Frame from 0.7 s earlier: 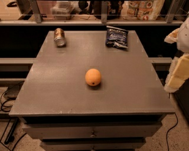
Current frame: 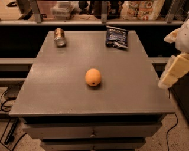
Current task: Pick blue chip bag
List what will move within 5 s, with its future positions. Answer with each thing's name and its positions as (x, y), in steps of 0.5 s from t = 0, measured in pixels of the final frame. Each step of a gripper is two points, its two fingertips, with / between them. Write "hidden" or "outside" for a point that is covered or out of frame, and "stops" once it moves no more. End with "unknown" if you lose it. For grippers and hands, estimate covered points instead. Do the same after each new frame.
robot gripper: (161, 86)/(165, 40) (145, 72)/(152, 52) (139, 66)/(146, 56) (137, 63)/(143, 55) (128, 52)/(133, 46) (119, 43)/(126, 38) (117, 44)/(124, 39) (111, 45)/(119, 39) (107, 46)/(115, 40) (106, 46)/(115, 39) (110, 42)/(116, 37)

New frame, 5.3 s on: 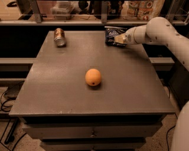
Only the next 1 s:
blue chip bag: (116, 37) (113, 29) (107, 9)
robot gripper: (113, 40)/(116, 36) (113, 27)/(115, 26) (110, 4)/(112, 3)

